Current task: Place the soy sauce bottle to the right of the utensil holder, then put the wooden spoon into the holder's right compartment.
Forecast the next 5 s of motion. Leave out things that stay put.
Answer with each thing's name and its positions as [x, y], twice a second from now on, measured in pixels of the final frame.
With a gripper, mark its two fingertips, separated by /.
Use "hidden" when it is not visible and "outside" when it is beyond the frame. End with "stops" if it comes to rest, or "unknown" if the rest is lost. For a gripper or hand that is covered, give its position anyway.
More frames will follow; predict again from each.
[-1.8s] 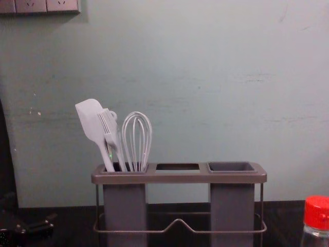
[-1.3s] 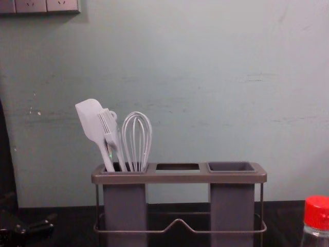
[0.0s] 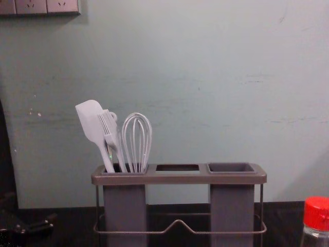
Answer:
soy sauce bottle with red cap: [316, 224] [316, 224] [316, 224] [316, 224] [317, 224] [318, 223] [318, 223] [318, 223] [317, 219] [316, 215] [315, 211]
right gripper: outside outside outside outside outside [293, 217]/[305, 203] [293, 217]/[305, 203] [293, 215]/[306, 201] [294, 204]/[306, 191] [296, 193]/[307, 181] [295, 183]/[307, 172]

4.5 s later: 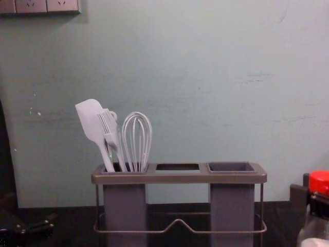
soy sauce bottle with red cap: [316, 215] [315, 211] [308, 210] [299, 209] [291, 208] stops
right gripper: [296, 193]/[307, 181] [295, 183]/[307, 172] [288, 179]/[301, 170] [279, 176]/[292, 168] [272, 173]/[287, 166] [278, 162]/[303, 152] [279, 156]/[309, 140] [237, 206]/[267, 179] outside outside outside

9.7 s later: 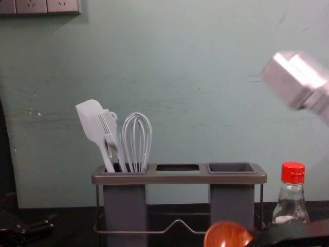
wooden spoon: [229, 237] [257, 185] [277, 156] [290, 131] [279, 120] [267, 108] [249, 90] [233, 72] [220, 74] [212, 90] [210, 108]
right gripper: [208, 246]/[250, 235] [221, 186]/[270, 156] [238, 141]/[290, 112] [249, 102]/[304, 75] [239, 89]/[291, 63] [228, 75]/[277, 51] [213, 60]/[256, 35] [199, 45]/[236, 19] [189, 49]/[224, 24] [183, 66]/[217, 43] [183, 79]/[218, 56]

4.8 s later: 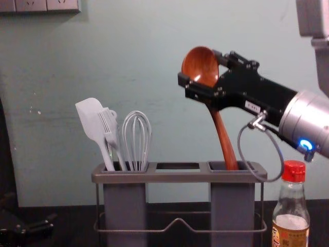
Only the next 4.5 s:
wooden spoon: [210, 102] [211, 117] [211, 131] [212, 146] stops
right gripper: [182, 79]/[216, 56] [185, 79]/[221, 55] [188, 80]/[227, 54] [192, 80]/[232, 53] [222, 75]/[267, 45] [304, 80]/[328, 49] outside [324, 202]/[328, 196] stops

